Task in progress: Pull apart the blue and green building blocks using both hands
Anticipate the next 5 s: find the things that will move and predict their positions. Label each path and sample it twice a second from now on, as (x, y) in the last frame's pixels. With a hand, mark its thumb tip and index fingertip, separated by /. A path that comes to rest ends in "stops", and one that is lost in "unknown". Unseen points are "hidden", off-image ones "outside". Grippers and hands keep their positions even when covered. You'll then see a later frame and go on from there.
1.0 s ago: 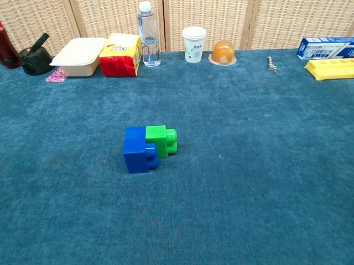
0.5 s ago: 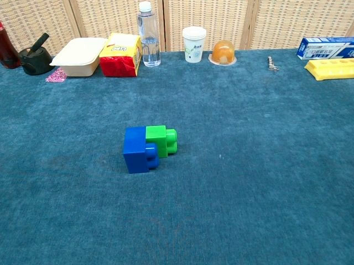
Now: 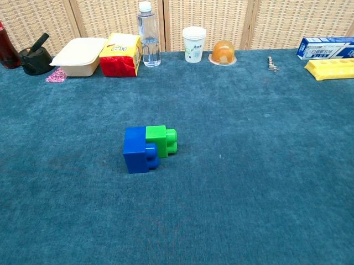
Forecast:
blue building block: (140, 150) (140, 150) (140, 150) (140, 149) (139, 147) (141, 144) (160, 126) (205, 114) (244, 118) (273, 126) (280, 126)
green building block: (161, 141) (161, 141) (161, 141) (161, 141) (161, 139) (161, 135) (183, 118) (235, 107) (275, 111) (306, 121) (313, 120)
left robot hand: outside (39, 139)/(54, 97) (108, 151)/(117, 117) (139, 157)/(145, 126) (138, 155)/(142, 126) (137, 153)/(139, 122) (155, 137)/(161, 103) (199, 121)/(210, 88) (238, 124)/(247, 90) (268, 132)/(275, 98) (277, 131)/(283, 98)
right robot hand: outside outside outside outside outside outside outside outside (353, 114)/(334, 92) (342, 123)/(322, 92) (337, 124)/(317, 93)

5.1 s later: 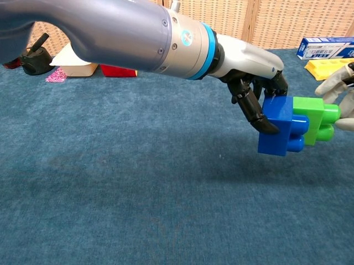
blue building block: (282, 126) (289, 124) (287, 123) (283, 123) (261, 120) (216, 106) (186, 107) (182, 129) (179, 146) stops
green building block: (314, 120) (320, 119) (317, 116) (317, 113) (320, 116) (314, 137) (296, 159) (279, 163) stops
left robot hand: (278, 131)/(284, 98) (286, 130)/(288, 97) (285, 128)/(287, 95) (281, 128)/(282, 95) (258, 126)/(262, 93) (211, 111)/(218, 81) (181, 112)/(189, 82) (178, 134)/(184, 104) (170, 137)/(182, 102) (118, 105)/(129, 56) (45, 81)/(48, 22)
right robot hand: (336, 124)/(316, 93) (327, 123)/(313, 97) (320, 119)/(317, 97) (322, 114)/(322, 93) (328, 117)/(329, 97) (322, 138)/(322, 118) (322, 145)/(307, 116) (353, 105)/(337, 78) (353, 108)/(340, 79) outside outside

